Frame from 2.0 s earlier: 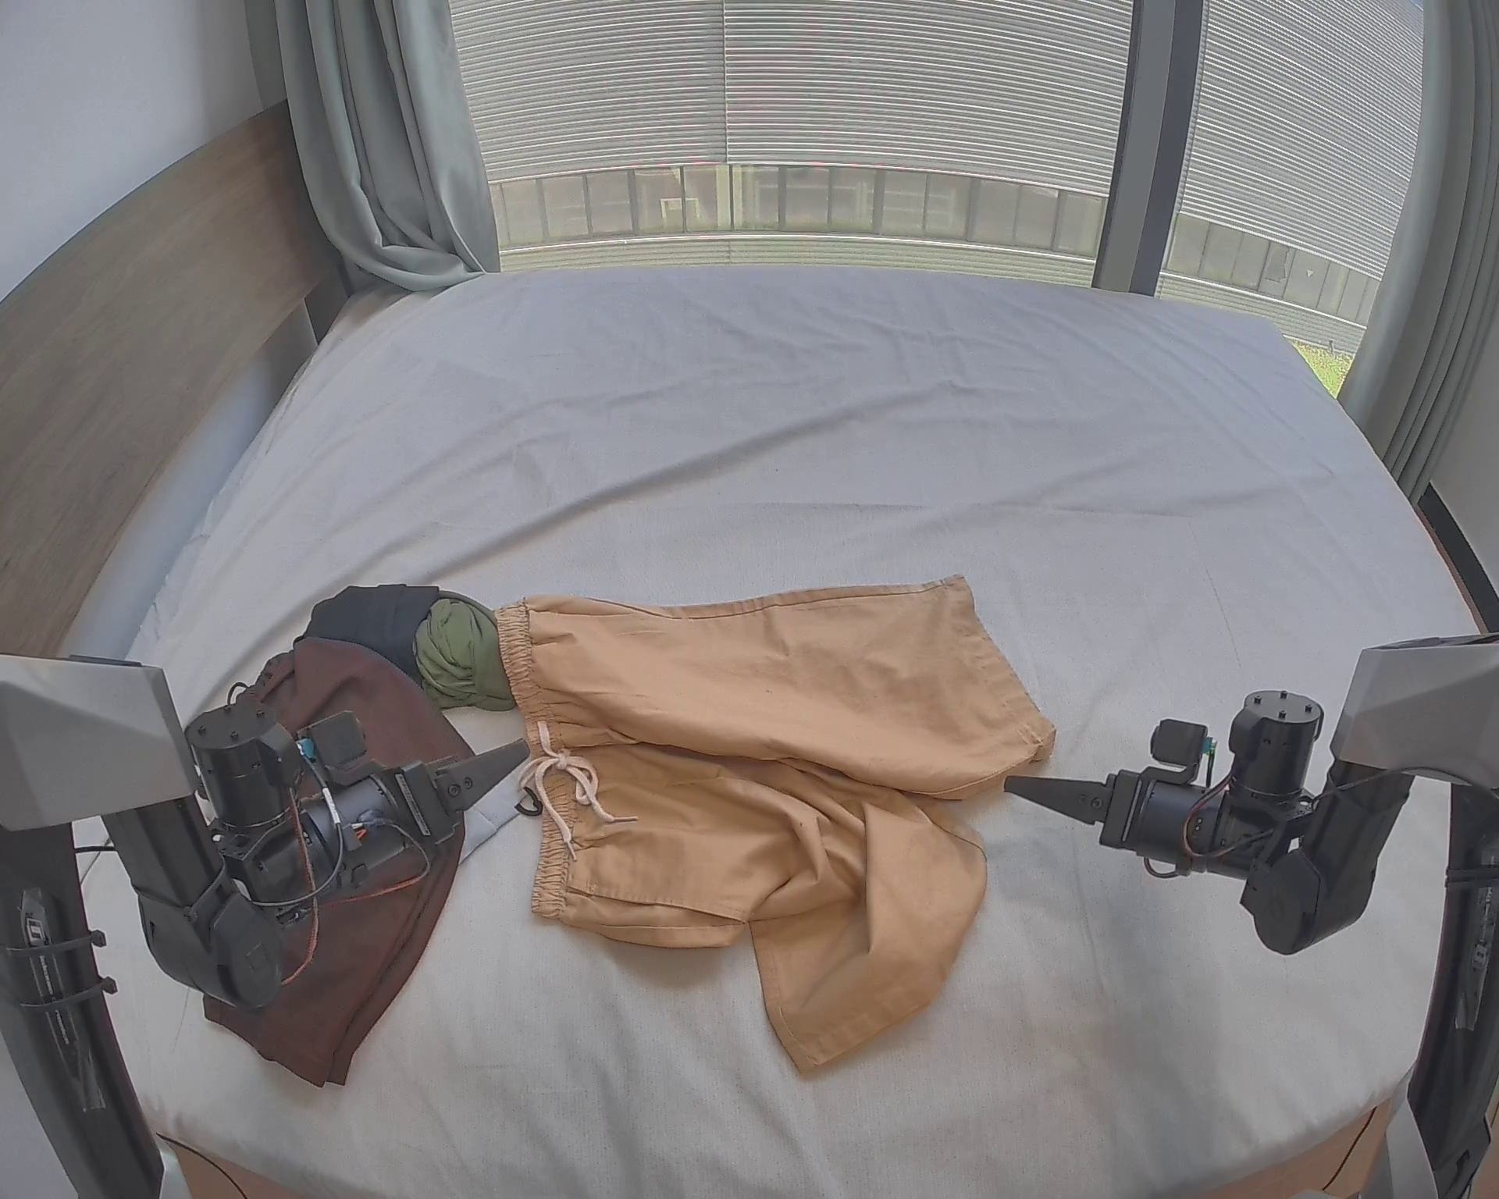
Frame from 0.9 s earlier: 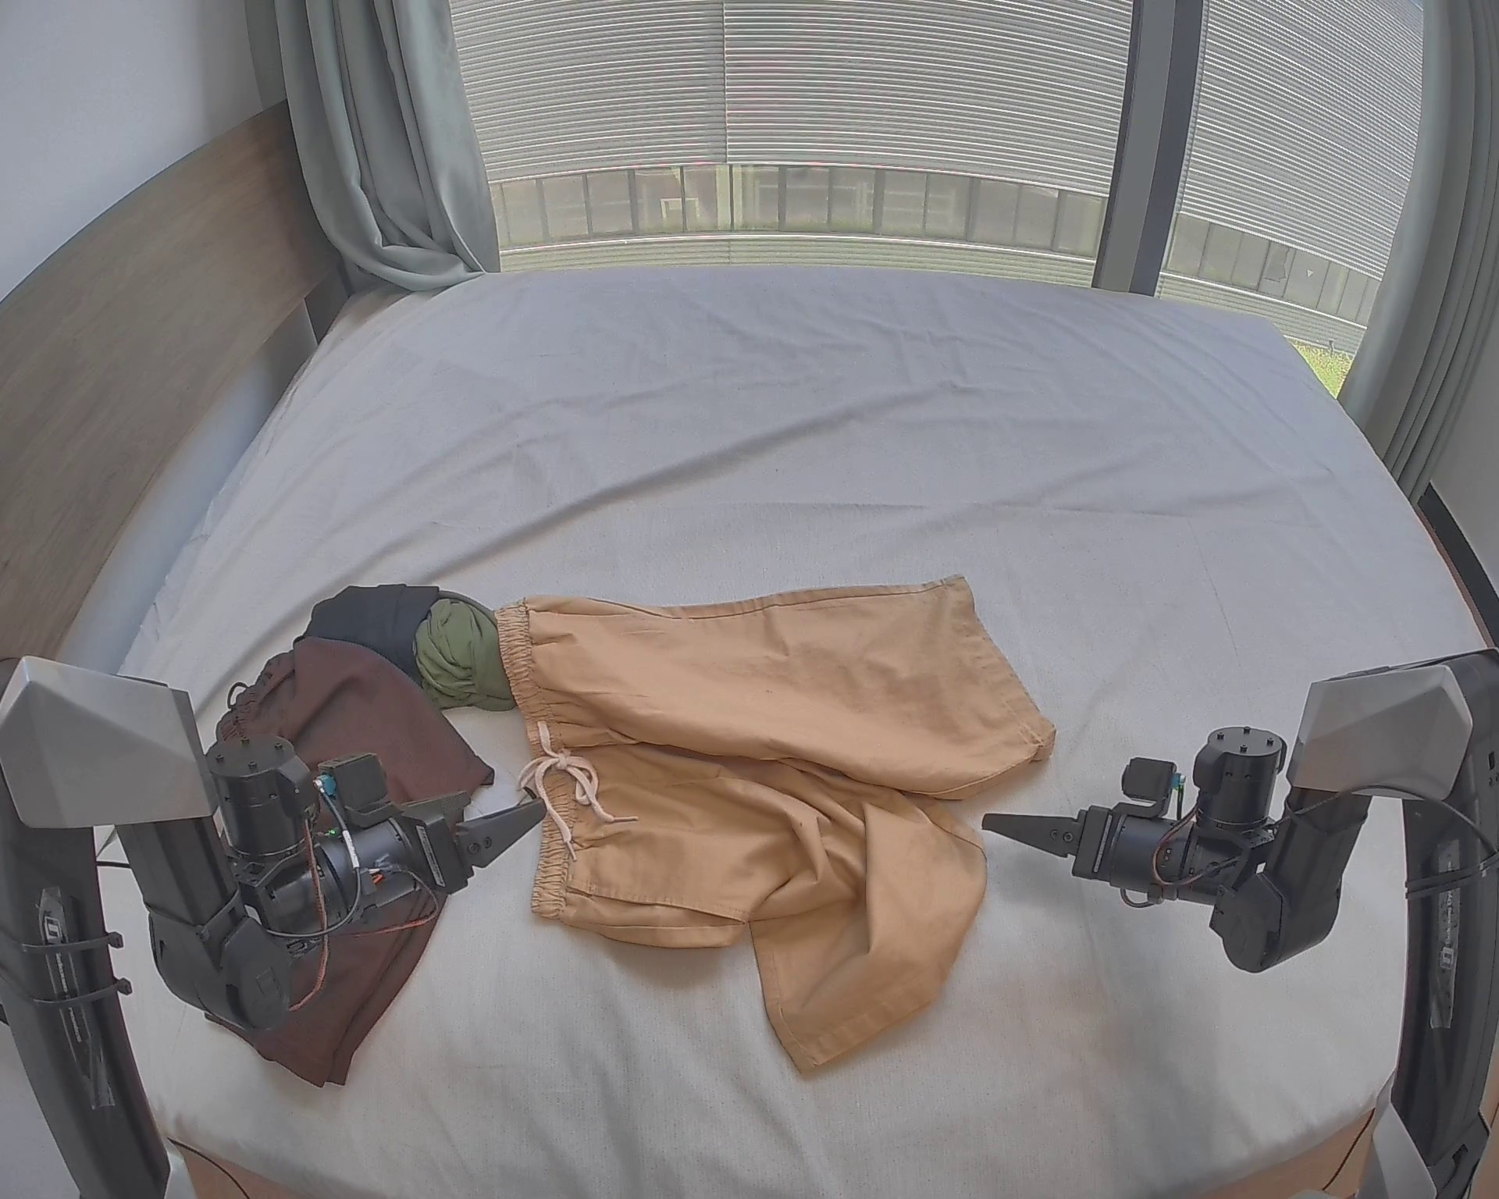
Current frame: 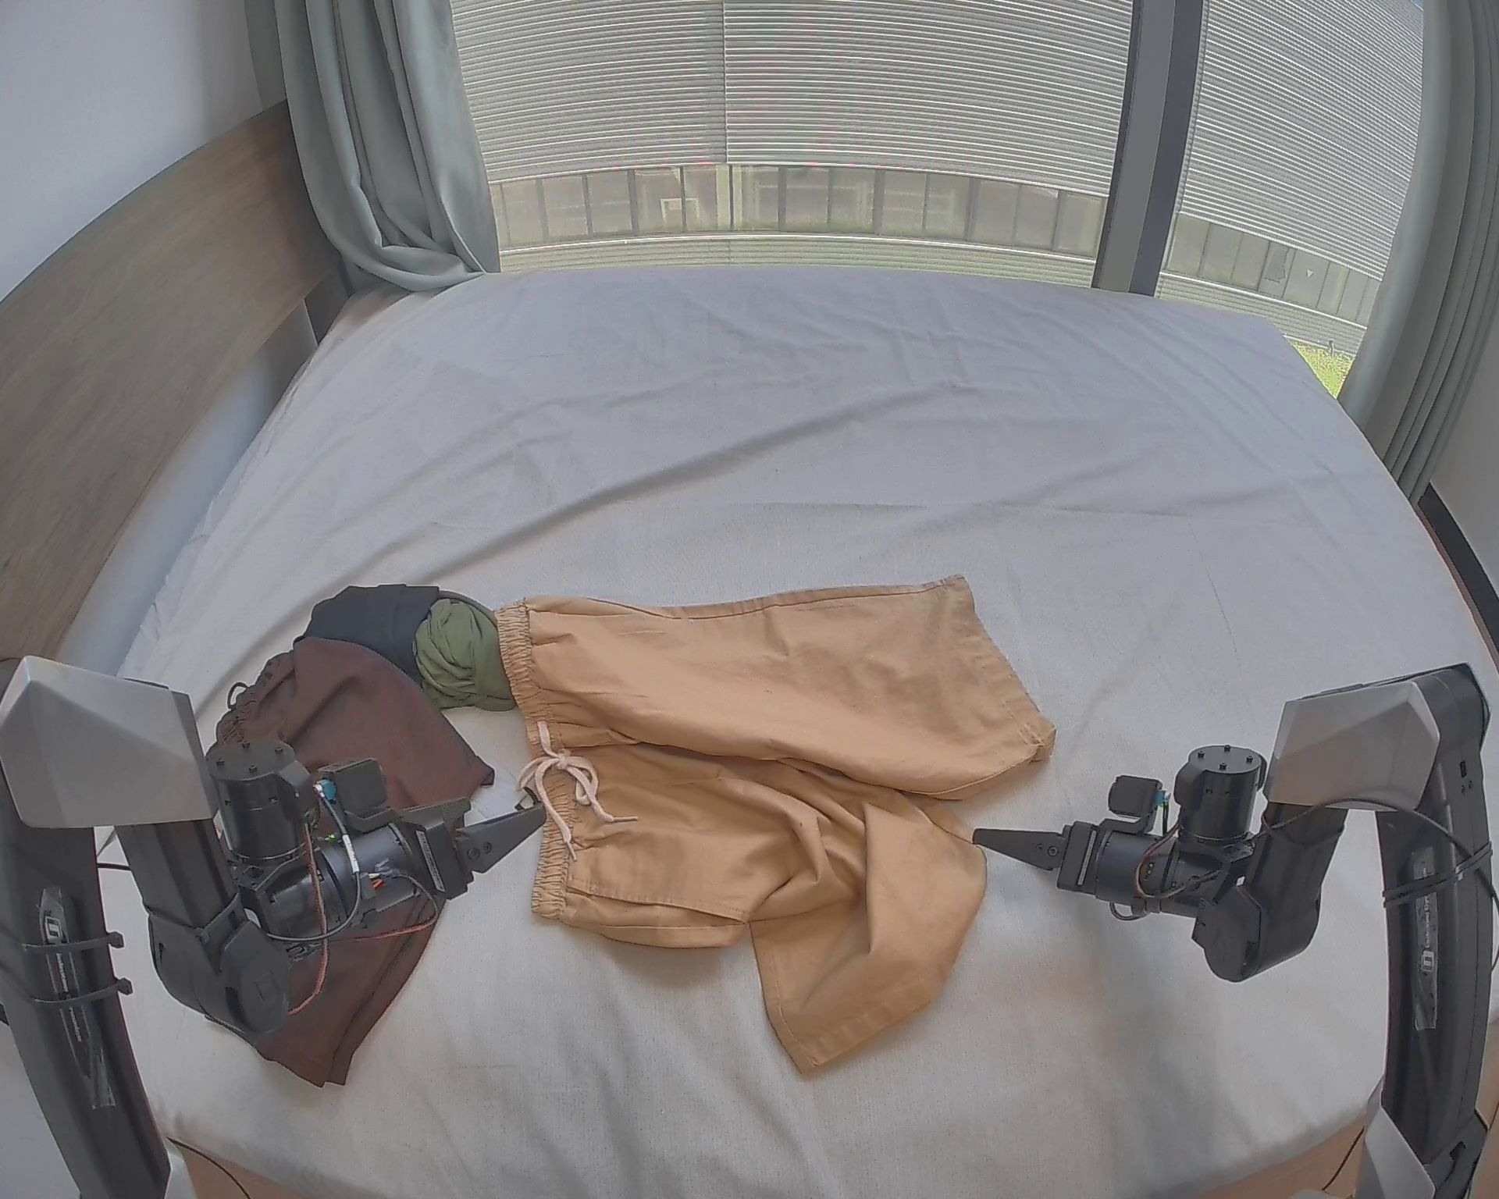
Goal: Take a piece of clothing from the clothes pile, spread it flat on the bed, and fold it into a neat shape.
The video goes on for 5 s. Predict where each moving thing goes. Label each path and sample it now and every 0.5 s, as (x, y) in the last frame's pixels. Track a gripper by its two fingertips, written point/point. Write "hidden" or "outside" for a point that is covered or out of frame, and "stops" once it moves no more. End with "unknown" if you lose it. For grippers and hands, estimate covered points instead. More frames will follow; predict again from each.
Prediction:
robot's left gripper: (468, 800)/(539, 811) (470, 800)/(542, 811) (476, 807)/(548, 819) (479, 810)/(551, 821) (487, 818)/(560, 830) stops
robot's right gripper: (976, 830)/(1019, 840) (945, 847)/(988, 853) (971, 854)/(973, 854) (1018, 816)/(1020, 816) (1004, 772)/(1006, 773) (992, 797)/(1045, 797) (964, 893)/(1021, 885) (927, 889)/(980, 890) (938, 886)/(986, 886) (976, 845)/(1018, 846) (998, 815)/(1039, 818)

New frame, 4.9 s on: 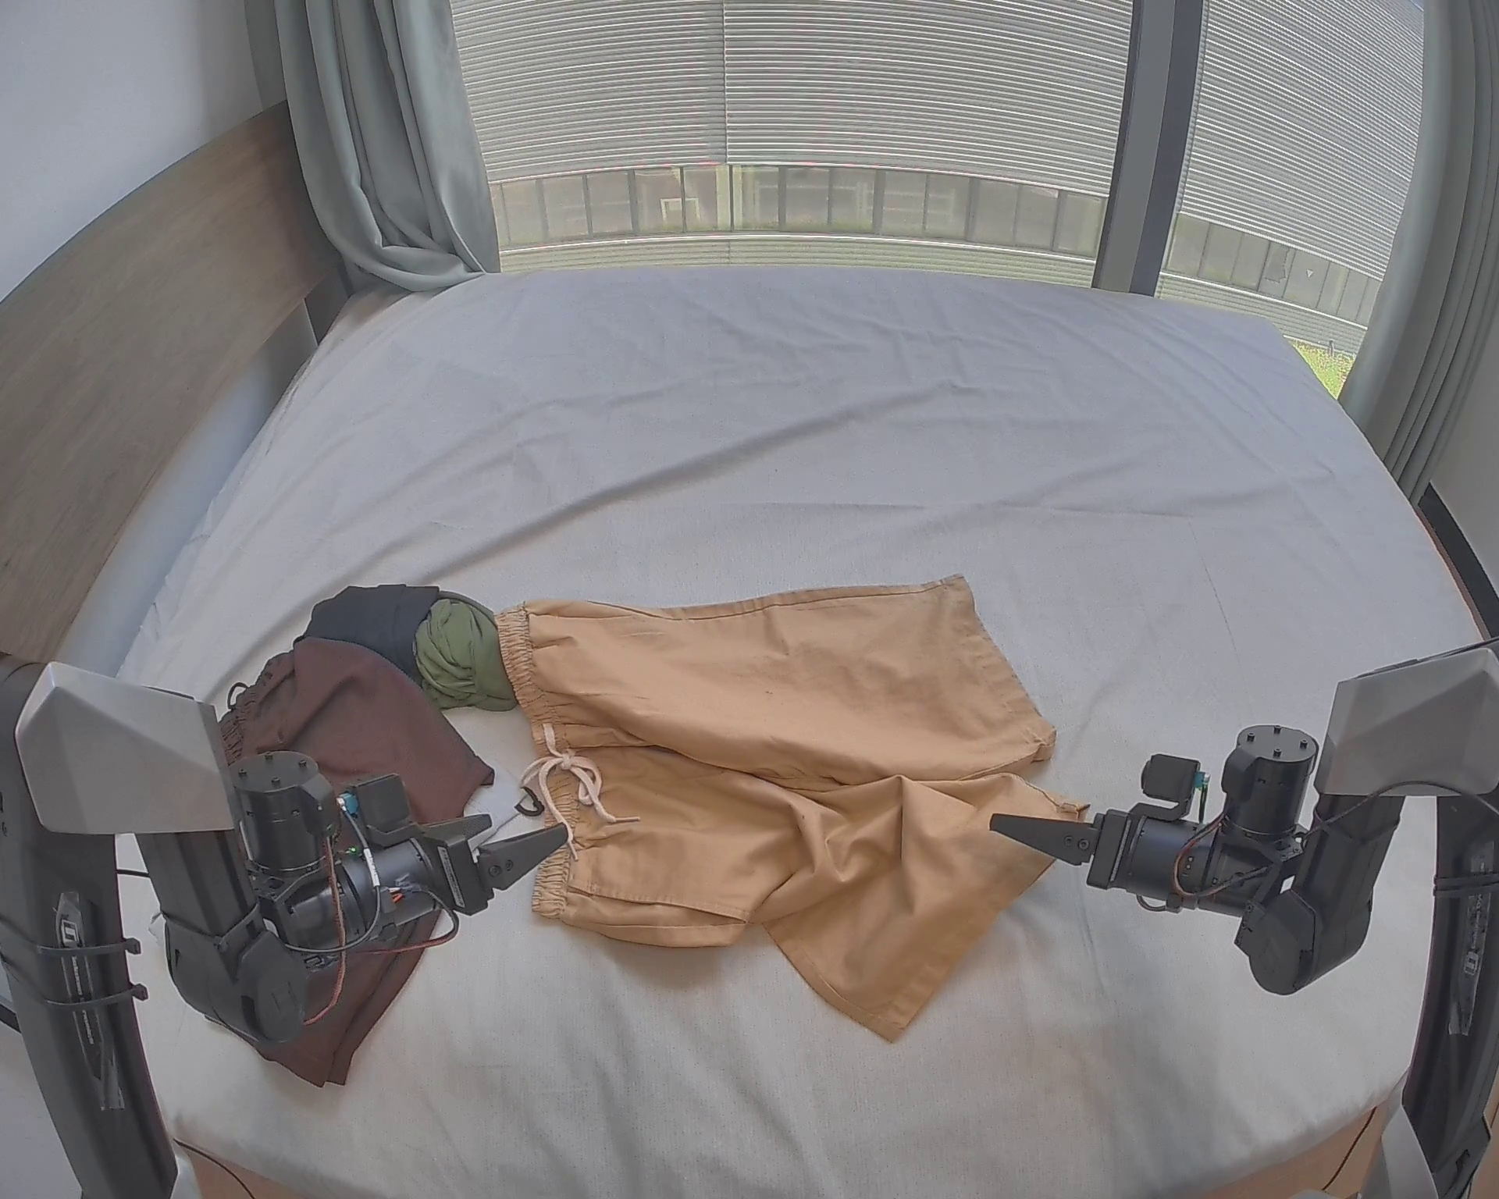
robot's left gripper: (489, 817)/(561, 829) (489, 816)/(561, 829) (490, 817)/(563, 830) (496, 823)/(568, 836) (496, 824)/(568, 838) (496, 825)/(568, 838) (496, 826)/(569, 838) (496, 825)/(568, 838) (494, 827)/(567, 839) (492, 894)/(563, 899) (514, 899)/(583, 899)
robot's right gripper: (997, 816)/(1038, 819) (1025, 821)/(1031, 821) (1053, 785)/(1054, 786) (1044, 736)/(1046, 737) (1035, 716)/(1045, 720) (1034, 797)/(1080, 804) (993, 922)/(1044, 910) (955, 948)/(1006, 935) (969, 946)/(988, 942) (984, 944)/(987, 943) (984, 946)/(987, 945)

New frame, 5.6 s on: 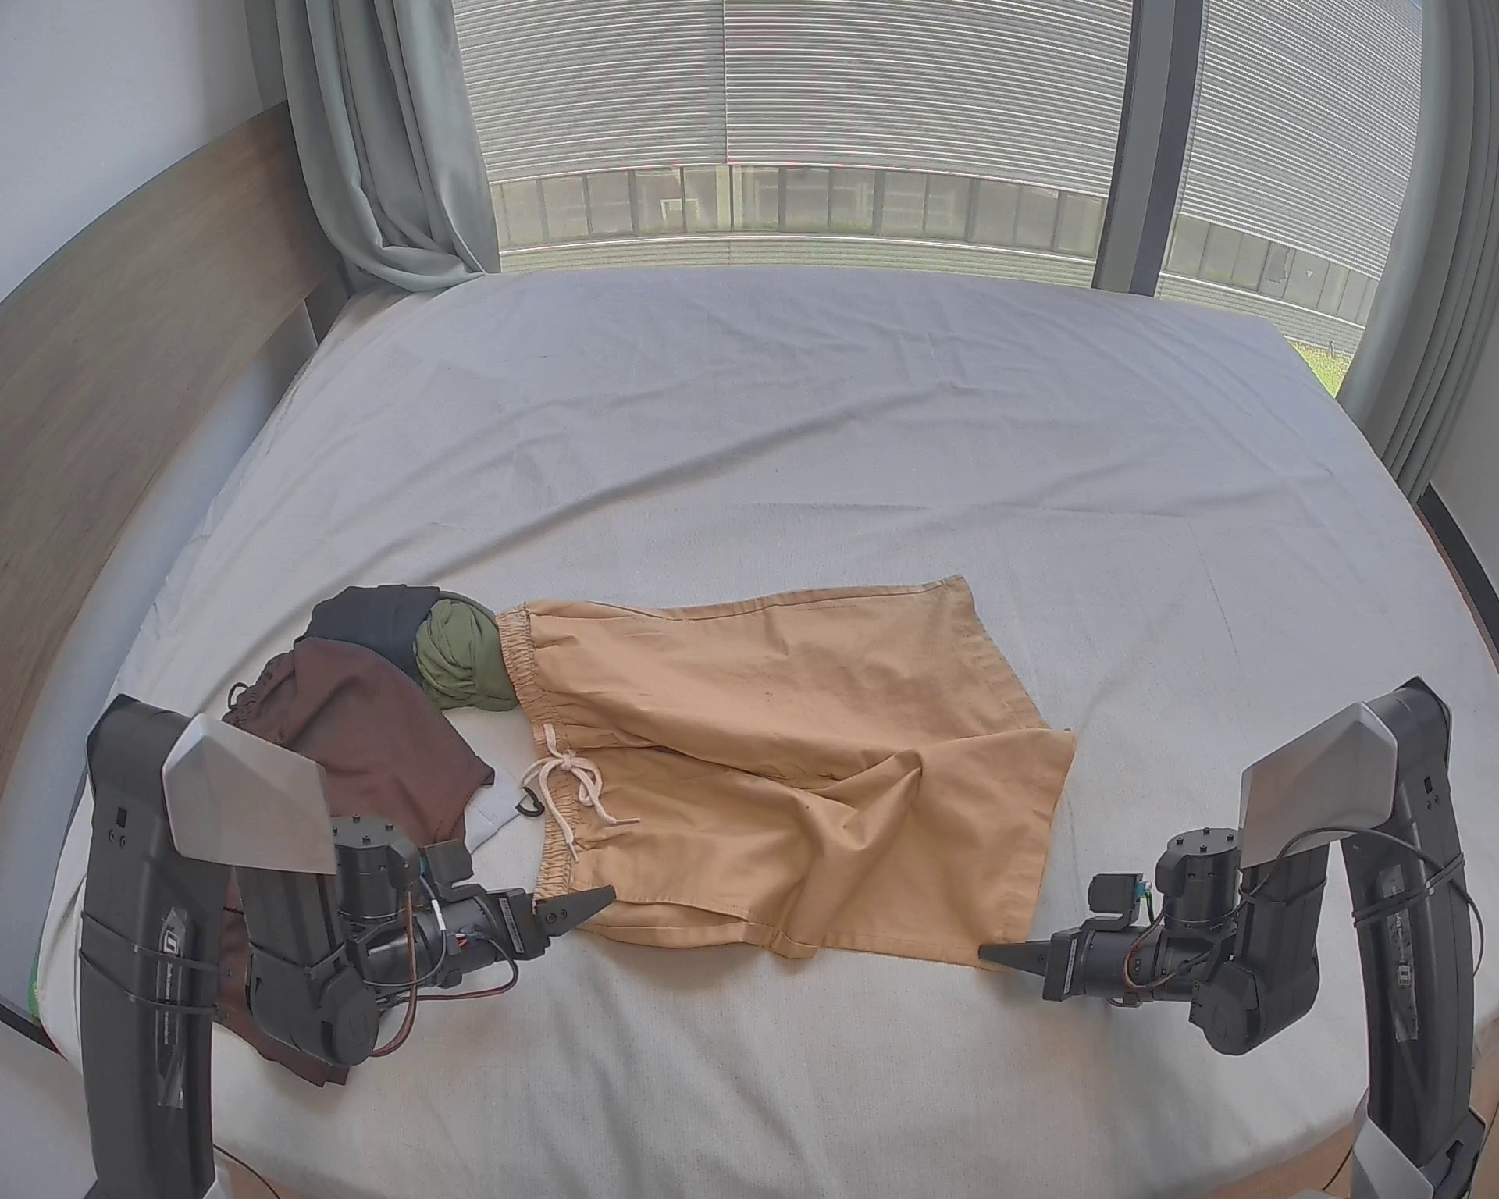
tan drawstring shorts: (794, 775) (798, 777) (796, 798) (792, 823) (789, 844) (789, 845) stops
robot's left gripper: (544, 896)/(610, 891) (567, 894)/(571, 893) (529, 910)/(534, 909) (501, 962)/(505, 962) (485, 985)/(489, 985) (464, 993)/(521, 993) (477, 998)/(546, 1000) (510, 1000)/(515, 1000) (508, 999)/(513, 1000) (508, 999)/(513, 1000) (502, 1038)/(507, 1039)
robot's right gripper: (984, 946)/(987, 946) (992, 952)/(995, 952) (1040, 951)/(1043, 950) (1055, 990)/(1058, 989) (1062, 1012)/(1066, 1011) (1047, 1017)/(1084, 1005) (1036, 1020)/(1090, 1003) (1032, 1015)/(1086, 999) (1026, 1026)/(1080, 1010) (1056, 1025)/(1058, 1024) (1064, 1046)/(1067, 1045)

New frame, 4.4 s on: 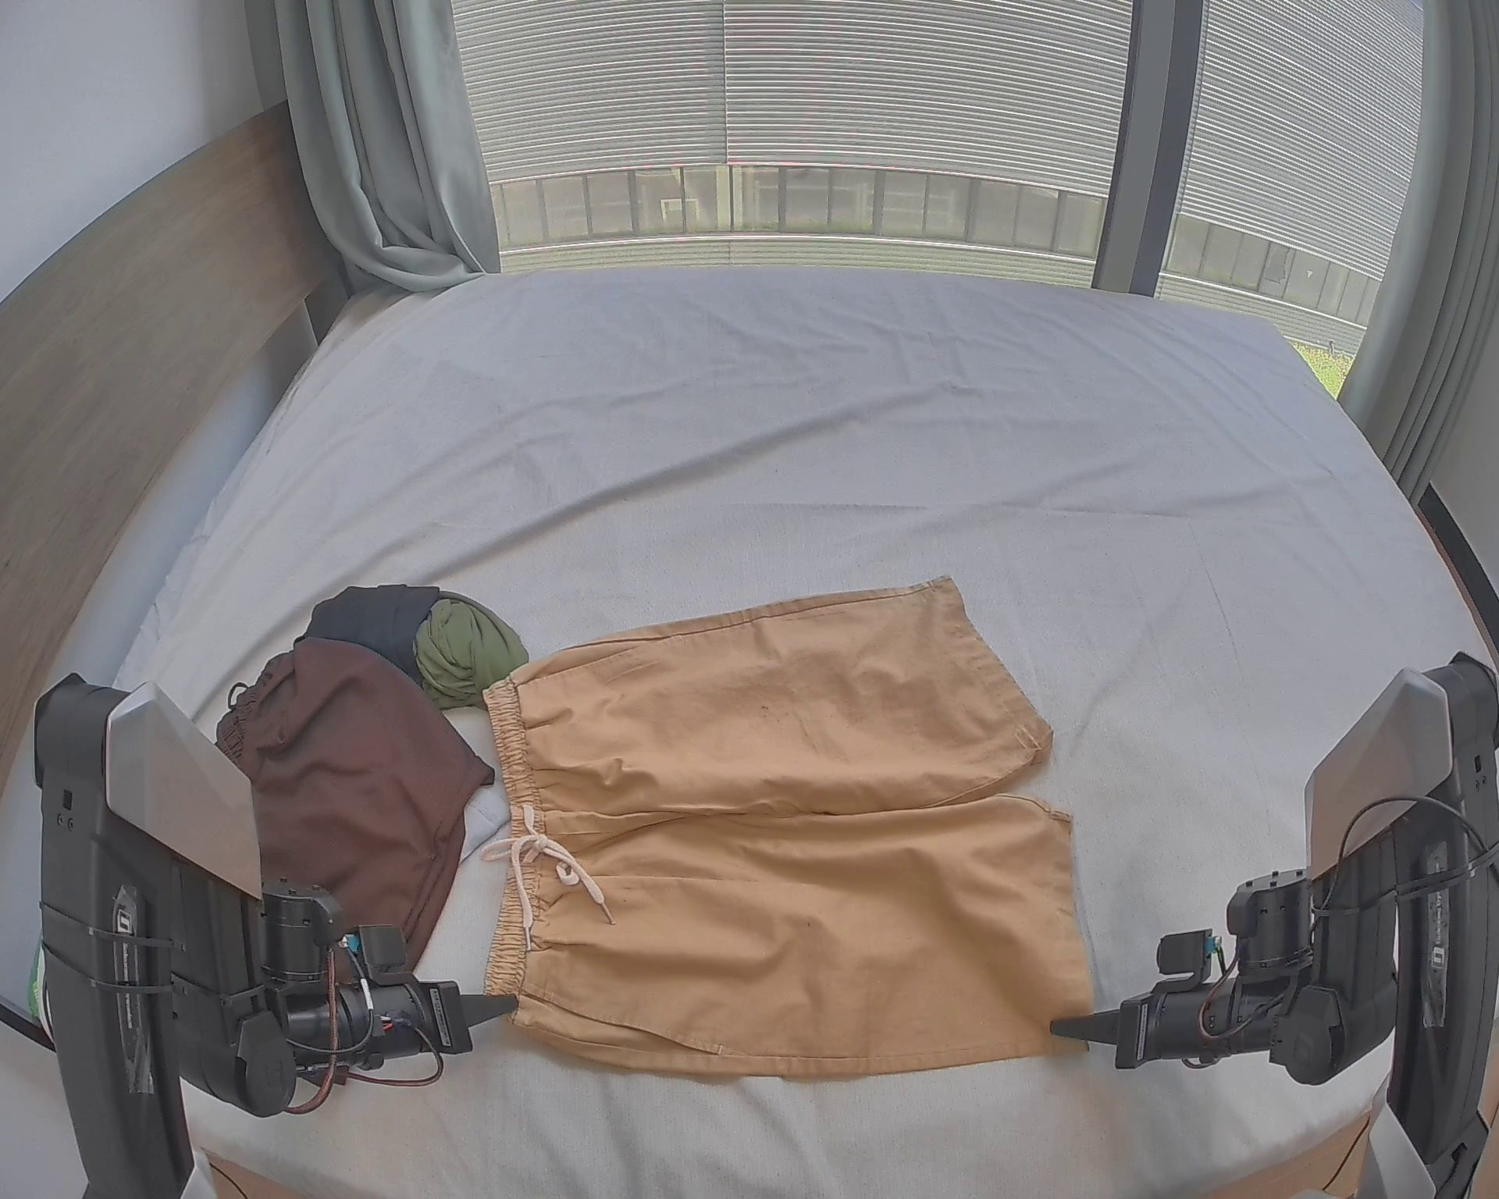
tan drawstring shorts: (789, 845) (789, 855) (789, 864) (788, 834) (786, 805) (786, 777) (785, 749) (782, 735) stops
robot's left gripper: (508, 1000)/(513, 1000) (504, 1026)/(509, 1026) (496, 1027)/(500, 1027) (492, 921)/(496, 921) (484, 867)/(488, 865) (484, 831)/(488, 829) (474, 791)/(478, 787) (466, 758)/(470, 754) (470, 750)/(474, 745) (470, 750)/(477, 741) (441, 757)/(487, 700)
robot's right gripper: (1055, 1023)/(1058, 1022) (1063, 1041)/(1065, 1040) (1069, 1024)/(1071, 1023) (1079, 929)/(1082, 928) (1091, 802)/(1093, 801) (1090, 720)/(1091, 720) (1063, 635)/(1065, 636) (1029, 576)/(1031, 577) (1008, 568)/(1010, 569) (988, 575)/(1000, 579) (972, 590)/(1025, 615)

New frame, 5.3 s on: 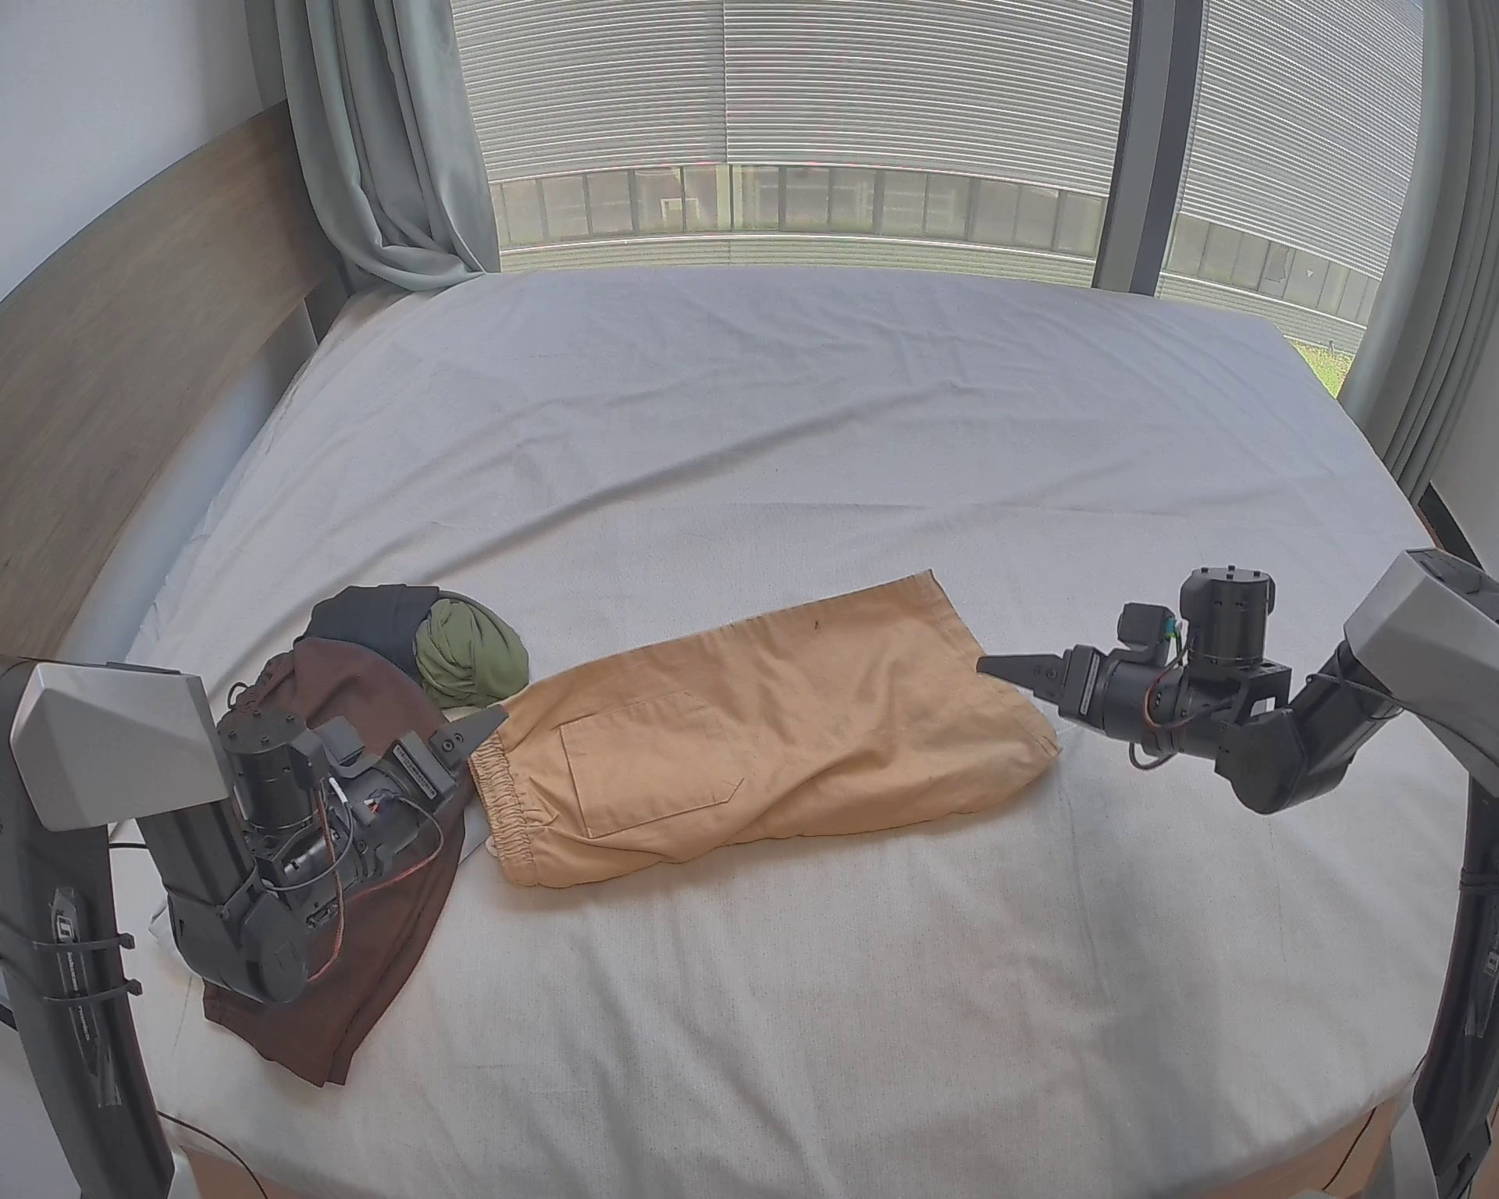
tan drawstring shorts: (768, 735) (768, 735) (768, 735) (768, 735) (768, 735) (777, 746) (821, 796) (843, 817) stops
robot's left gripper: (455, 771)/(506, 719) (461, 795)/(530, 766) (462, 797)/(531, 769) (463, 798)/(531, 770) (464, 799)/(532, 771) (467, 807)/(535, 779) (492, 835)/(559, 810) (521, 864)/(588, 847) (557, 893)/(625, 881) (571, 878)/(637, 867) (586, 866)/(648, 850)
robot's right gripper: (984, 675)/(1041, 699) (967, 781)/(1029, 797) (939, 789)/(1004, 805) (881, 765)/(945, 791) (887, 760)/(928, 778) (916, 788)/(920, 789) (986, 854)/(990, 855) (987, 877)/(1044, 881) (977, 928)/(1050, 919) (954, 939)/(1023, 908) (951, 942)/(1017, 915)

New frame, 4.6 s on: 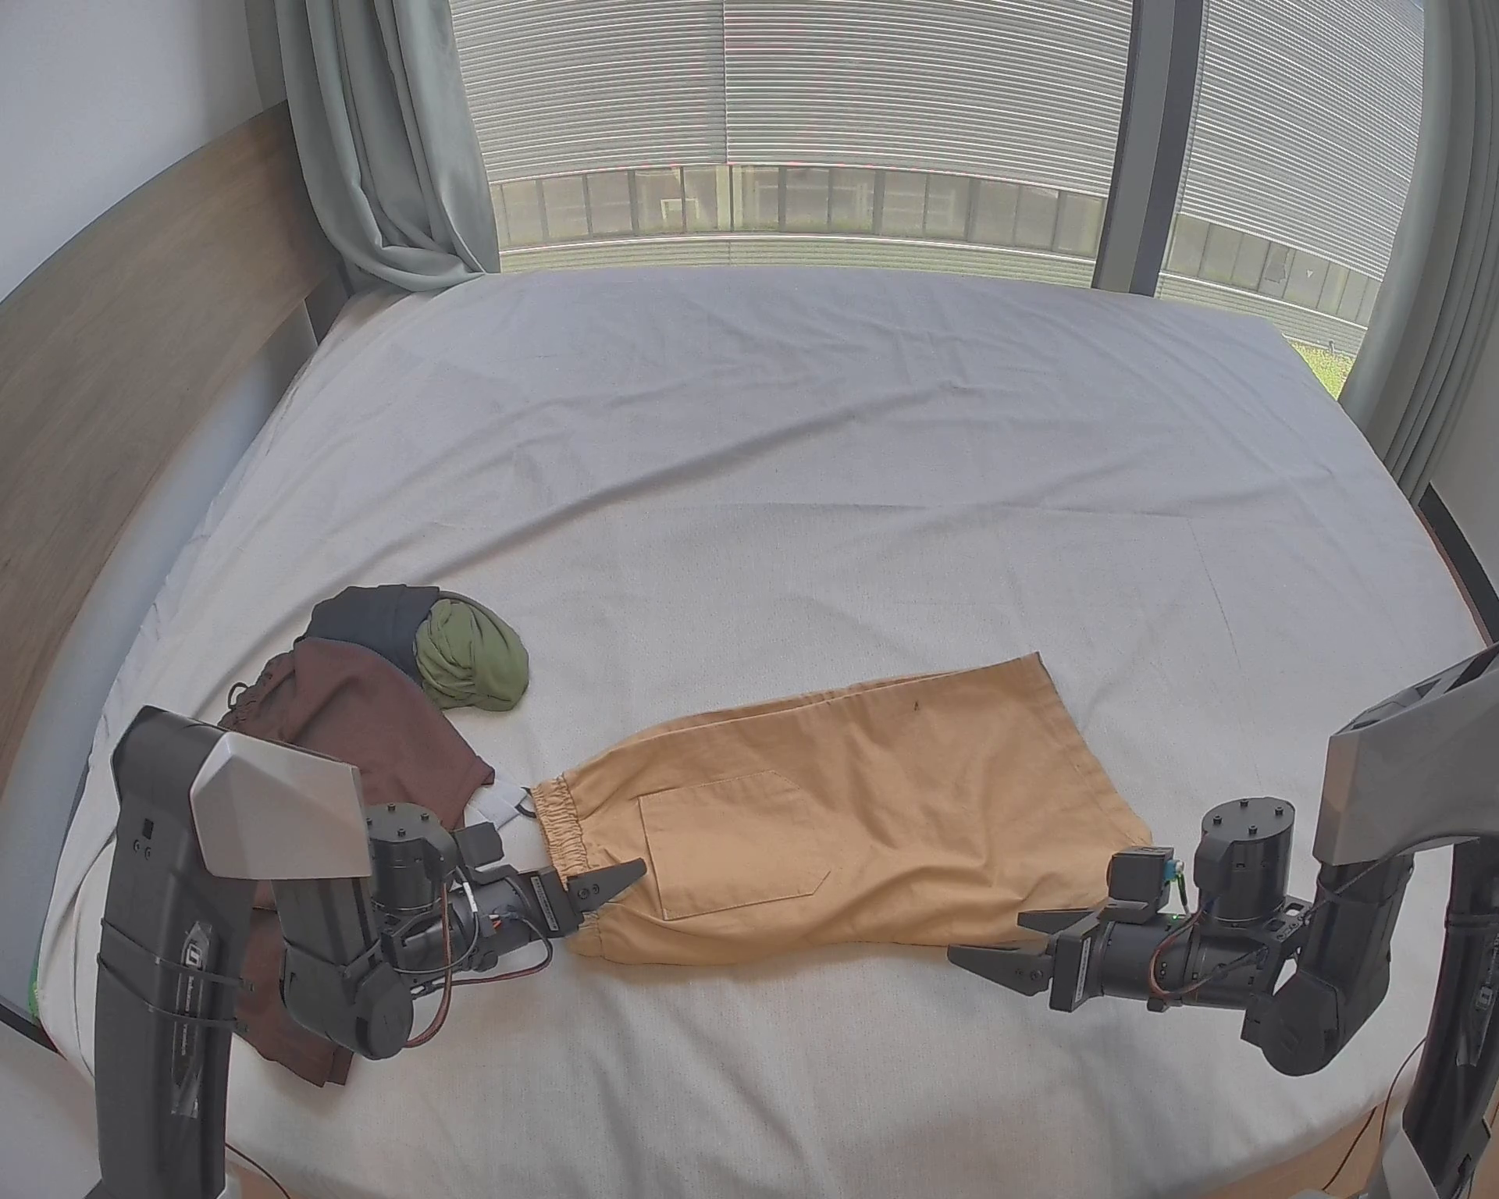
tan drawstring shorts: (846, 820) (846, 820) (838, 823) (796, 841) (739, 859) (712, 868) (750, 863) (813, 850) (838, 859) (848, 867) (860, 869)
robot's left gripper: (575, 873)/(641, 863) (597, 863)/(641, 851) (607, 861)/(615, 859) (568, 861)/(576, 859) (488, 863)/(494, 860) (454, 870)/(459, 867) (569, 822)/(575, 819) (745, 759)/(751, 755) (814, 786)/(821, 783) (805, 811)/(853, 791) (739, 837)/(799, 810)
robot's right gripper: (954, 946)/(1023, 914) (952, 935)/(1017, 910) (954, 869)/(1016, 858) (965, 871)/(1026, 863) (962, 875)/(1023, 867) (959, 879)/(1020, 870) (963, 872)/(1024, 864) (987, 835)/(1046, 833) (997, 813)/(1055, 814) stops

